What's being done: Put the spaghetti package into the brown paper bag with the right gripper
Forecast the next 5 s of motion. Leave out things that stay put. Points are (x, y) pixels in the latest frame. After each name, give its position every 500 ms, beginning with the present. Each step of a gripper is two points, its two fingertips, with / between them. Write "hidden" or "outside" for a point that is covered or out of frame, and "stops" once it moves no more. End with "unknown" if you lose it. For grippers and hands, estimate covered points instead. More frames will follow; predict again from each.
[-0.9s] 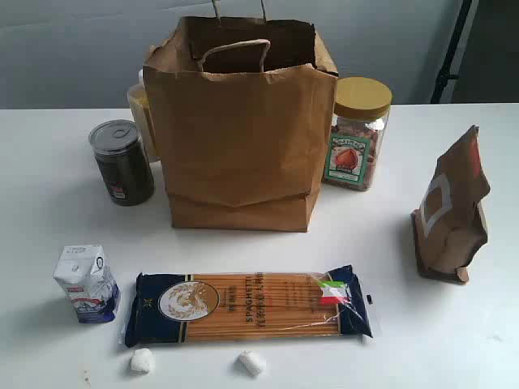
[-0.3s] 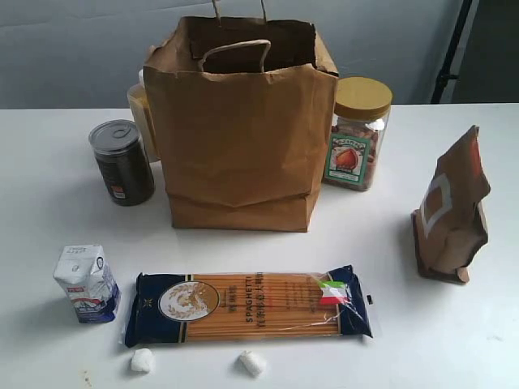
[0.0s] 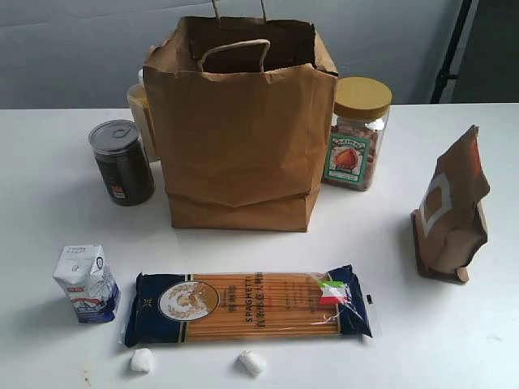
spaghetti package: (251, 307) (251, 307) (251, 307) (251, 307) (252, 306) (191, 203) hidden hidden hidden (250, 75) hidden
robot's right gripper: outside (330, 251)/(346, 227) (228, 323)/(260, 257) (222, 347)/(247, 277) (229, 329)/(244, 292) (196, 253)/(211, 227) outside outside (224, 15)/(251, 6) (237, 79)/(260, 65) (228, 83)/(269, 51)

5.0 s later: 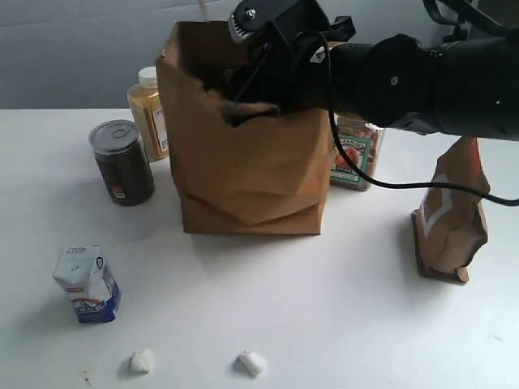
robot's right gripper: (228, 83)/(269, 51) (230, 55)/(271, 24) outside (500, 53)/(500, 53) (474, 194)/(474, 194) outside outside outside outside stops

